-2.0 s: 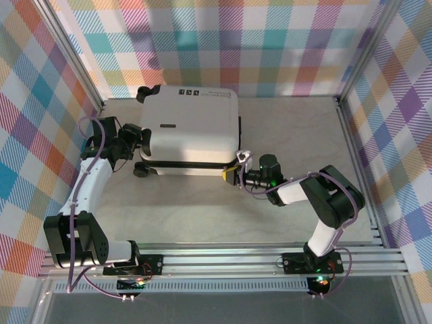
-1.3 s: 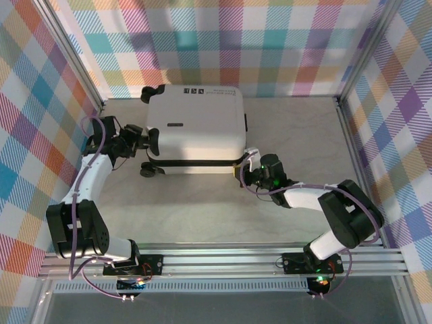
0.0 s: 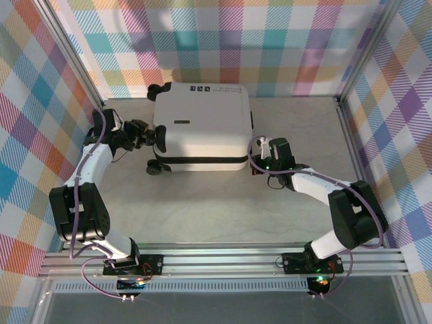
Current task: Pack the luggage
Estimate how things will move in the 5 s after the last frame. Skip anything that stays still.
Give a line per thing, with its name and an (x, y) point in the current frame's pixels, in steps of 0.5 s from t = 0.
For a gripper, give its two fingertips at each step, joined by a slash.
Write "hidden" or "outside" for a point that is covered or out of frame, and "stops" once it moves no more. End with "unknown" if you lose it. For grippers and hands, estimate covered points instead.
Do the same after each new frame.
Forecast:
silver hard-shell suitcase: (202, 126) (201, 122) (201, 118) (198, 125) (195, 132) stops
robot's left gripper: (145, 136)/(147, 128) (147, 130)/(149, 122) (148, 126)/(150, 118) (136, 125)/(139, 117) (129, 122)/(140, 109) (195, 105)/(214, 104) (216, 116)/(235, 118) (213, 120)/(231, 121) (212, 122)/(230, 123) (210, 125)/(228, 126) (208, 127)/(226, 129)
robot's right gripper: (252, 160)/(252, 160) (251, 147)/(251, 147) (249, 150)/(249, 150) (237, 176)/(237, 176) (234, 178)/(234, 178) (233, 177)/(233, 177) (235, 174)/(235, 174) (239, 165)/(239, 165) (247, 140)/(248, 140) (261, 119)/(261, 119) (251, 111)/(261, 113)

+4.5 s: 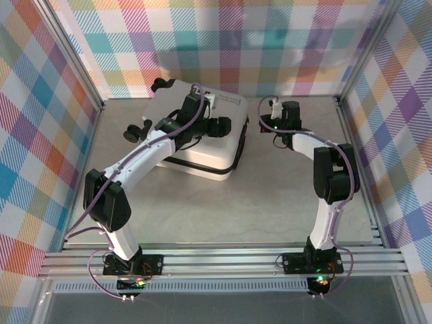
silver hard-shell suitcase: (193, 129) (193, 129) (193, 129) (193, 129) (194, 129) (202, 127) stops
robot's left gripper: (210, 125)/(228, 126) (208, 127)/(226, 129) (185, 146)/(205, 146) (161, 173)/(180, 169) (152, 165)/(169, 159) (148, 150)/(163, 143) (141, 138)/(159, 131) (161, 124)/(180, 119) (162, 127)/(182, 122) (157, 141)/(177, 136) (150, 153)/(170, 145)
robot's right gripper: (260, 119)/(260, 119) (251, 110)/(261, 112) (245, 85)/(253, 89) (240, 90)/(243, 97) (241, 101)/(243, 108) (248, 130)/(255, 132) (259, 162)/(271, 164) (251, 175)/(261, 175) (246, 168)/(253, 167) (247, 169)/(247, 169) (247, 170)/(247, 170)

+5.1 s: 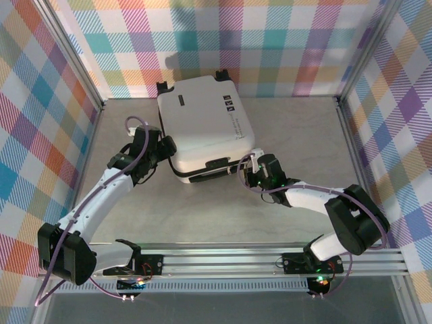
robot's left gripper: (151, 153)/(170, 145) (159, 150)/(177, 142) (154, 153)/(174, 146) (147, 162)/(167, 154) (152, 171)/(170, 163) (156, 173)/(174, 165) (157, 173)/(175, 165) (157, 173)/(175, 165) (139, 152)/(163, 144) (114, 152)/(139, 142) (117, 171)/(141, 164)
robot's right gripper: (245, 171)/(245, 171) (226, 178)/(226, 178) (252, 160)/(260, 158) (253, 162)/(259, 161) (252, 156)/(252, 156) (251, 158)/(251, 158) (239, 164)/(239, 164) (229, 169)/(232, 167) (262, 147)/(278, 144) (293, 137)/(317, 141) (295, 159)/(317, 164)

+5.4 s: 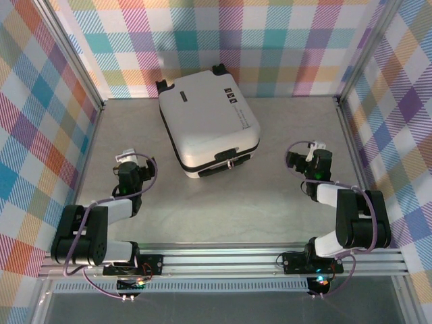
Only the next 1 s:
robot's left gripper: (125, 164)/(148, 159) (137, 161)/(159, 158) (138, 160)/(160, 158)
robot's right gripper: (293, 153)/(315, 157) (285, 158)/(305, 158) (283, 157)/(304, 156)

